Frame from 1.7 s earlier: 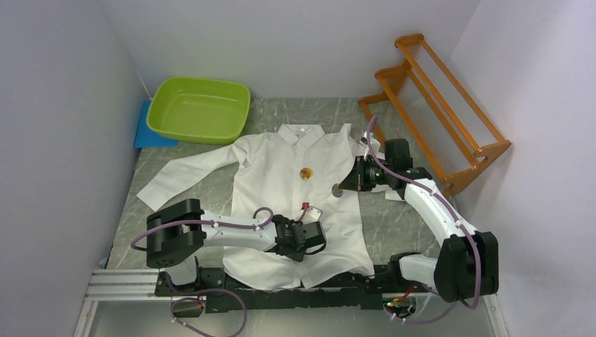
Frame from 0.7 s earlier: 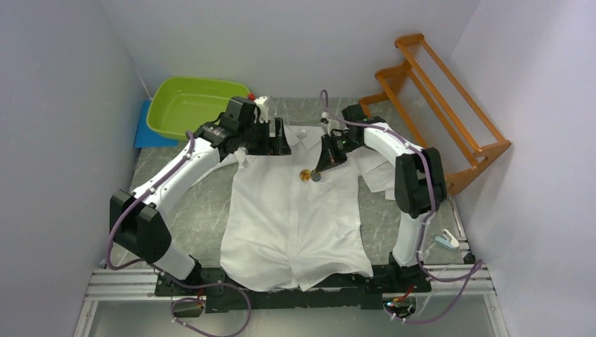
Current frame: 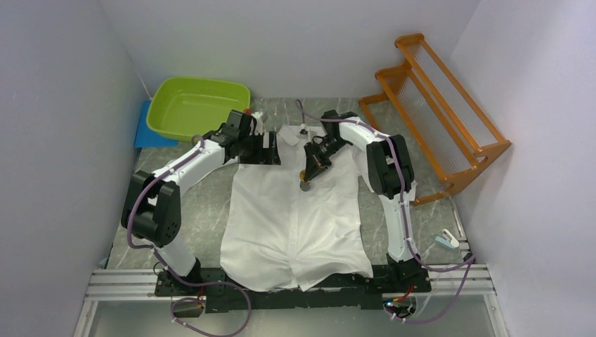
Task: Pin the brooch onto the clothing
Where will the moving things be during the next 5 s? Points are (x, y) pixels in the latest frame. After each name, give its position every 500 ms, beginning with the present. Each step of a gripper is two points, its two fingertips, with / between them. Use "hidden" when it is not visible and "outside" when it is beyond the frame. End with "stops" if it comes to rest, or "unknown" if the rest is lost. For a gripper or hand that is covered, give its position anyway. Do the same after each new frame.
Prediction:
round silver brooch: (304, 185) (308, 187) (311, 188) (316, 187) (320, 186) (322, 184) hidden hidden hidden hidden (323, 177)
robot's left gripper: (259, 162)/(280, 163) (261, 162)/(282, 162) (266, 161)/(286, 164) (271, 157)/(289, 163) (282, 167)/(295, 183) (314, 182)/(322, 201) (321, 175)/(328, 187) (319, 175)/(327, 188) (322, 181)/(324, 184) stops
robot's right gripper: (305, 181)/(306, 181) (303, 185)/(303, 185) (312, 185)/(312, 185) (317, 183)/(318, 183) (321, 181)/(322, 181) (323, 179)/(324, 179) (323, 178)/(324, 178) (323, 178)/(323, 178) (322, 176)/(323, 176) (320, 160)/(329, 161) (337, 164)/(350, 160)

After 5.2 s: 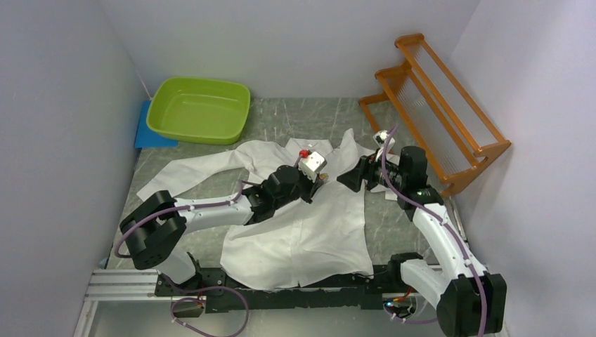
round silver brooch: (323, 177) hidden (319, 177) (321, 177) (321, 177) (319, 177) (317, 184) (316, 190) (314, 193) stops
robot's left gripper: (323, 181)/(323, 181) (318, 175)/(318, 175) (318, 177)/(318, 177) (320, 177)/(320, 177) (319, 178)/(319, 178) (316, 176)/(316, 176) (313, 185)/(313, 185) (313, 193)/(313, 193) (312, 196)/(312, 196) (311, 196)/(311, 196) (302, 191)/(305, 204)
robot's right gripper: (338, 177)/(350, 171) (334, 179)/(342, 171) (322, 187)/(329, 178) (324, 183)/(330, 178) (327, 184)/(328, 184) (323, 190)/(337, 178) (323, 192)/(339, 172) (321, 194)/(325, 183) (316, 194)/(317, 185) (314, 194)/(314, 193) (315, 192)/(315, 191)

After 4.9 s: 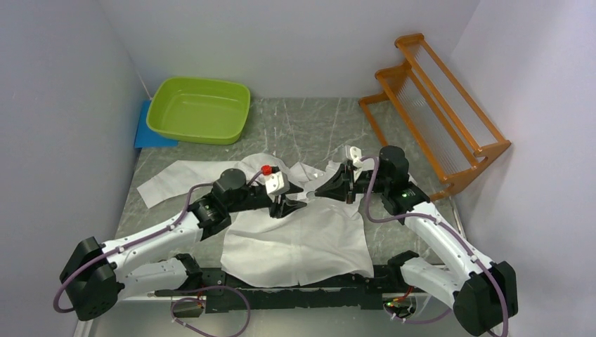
round silver brooch: (311, 195) (311, 194) (312, 194) (313, 193) (313, 193) (312, 193) (310, 191) (309, 189) (307, 186) stops
robot's left gripper: (304, 191)/(307, 204) (304, 190)/(307, 201) (311, 194)/(311, 195) (309, 194)/(309, 194) (309, 195)/(309, 195) (309, 195)/(309, 195) (308, 194)/(308, 194) (307, 190)/(307, 190) stops
robot's right gripper: (315, 192)/(315, 192) (315, 192)/(315, 191) (315, 192)/(315, 191) (317, 205)/(319, 178) (315, 201)/(317, 178) (312, 199)/(314, 179) (311, 195)/(312, 184) (309, 190)/(311, 183) stops

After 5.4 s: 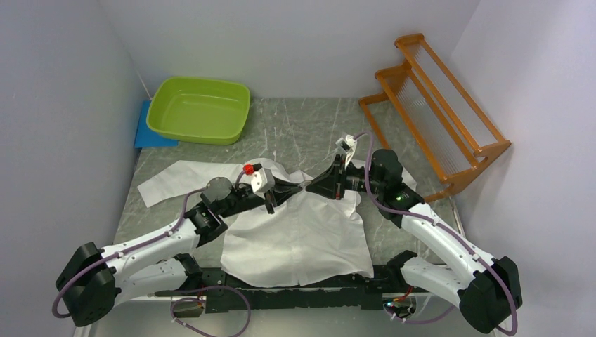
round silver brooch: (304, 184) (303, 188) (301, 192) hidden hidden (292, 201) (292, 201) (292, 201) (292, 201) (291, 200) (286, 188)
robot's left gripper: (302, 188)/(302, 188) (301, 191)/(301, 191) (297, 197)/(297, 197) (294, 195)/(294, 195) (283, 171)/(284, 196) (251, 164)/(276, 178) (245, 180)/(269, 181) (264, 160)/(285, 164) (282, 169)/(299, 173) (290, 181)/(302, 185) (286, 175)/(286, 175)
robot's right gripper: (307, 185)/(308, 183) (307, 189)/(309, 185) (311, 189)/(320, 167) (315, 180)/(331, 168) (311, 173)/(330, 167) (298, 198)/(304, 195) (303, 226)/(316, 223) (318, 182)/(333, 181) (323, 178)/(339, 177) (323, 177)/(341, 176) (350, 182)/(352, 182)

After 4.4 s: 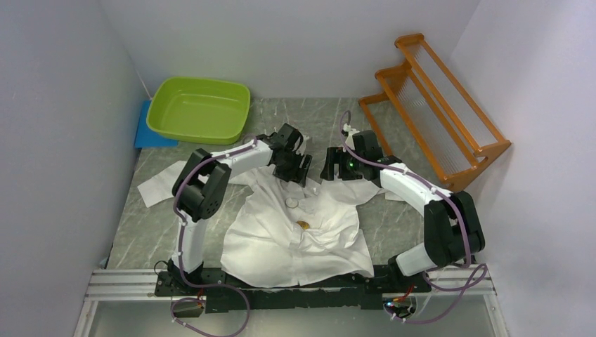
round silver brooch: (292, 201) (286, 190) (281, 178) (283, 180) stops
round gold brooch: (303, 224) (304, 215) (305, 206) stops
robot's left gripper: (290, 181)/(304, 186) (289, 177)/(289, 177) (275, 162)/(275, 162) (279, 161)/(279, 161) (280, 161)/(280, 161) (279, 159)/(279, 159) (267, 147)/(283, 146) (278, 161)/(287, 160) (278, 180)/(285, 178) (284, 183)/(286, 182) (272, 181)/(276, 181)
robot's right gripper: (322, 176)/(340, 175) (345, 182)/(347, 182) (358, 170)/(372, 176) (311, 152)/(326, 152) (312, 163)/(321, 165) (317, 165)/(318, 165) (320, 138)/(328, 140) (302, 162)/(306, 162) (290, 184)/(292, 184) stops

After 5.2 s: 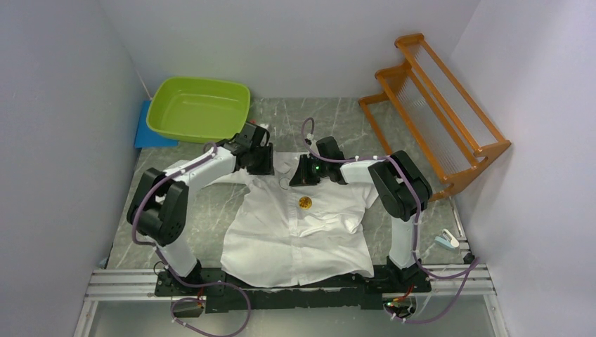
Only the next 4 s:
round silver brooch: (284, 182) (284, 182) (284, 182) (284, 181) hidden (295, 165) (300, 171) hidden hidden
robot's left gripper: (267, 173)/(274, 173) (283, 180)/(289, 180) (275, 184)/(282, 184) (286, 182)/(286, 182) (275, 166)/(275, 166) (288, 165)/(288, 165) (297, 172)/(297, 172) (289, 181)/(289, 181) (288, 201)/(288, 201)
robot's right gripper: (289, 185)/(291, 185) (289, 185)/(291, 185) (289, 185)/(291, 185) (289, 185)/(291, 185) (290, 171)/(302, 170) (302, 154)/(312, 156) (297, 165)/(302, 169) (304, 175)/(314, 178) (324, 228)/(334, 231)

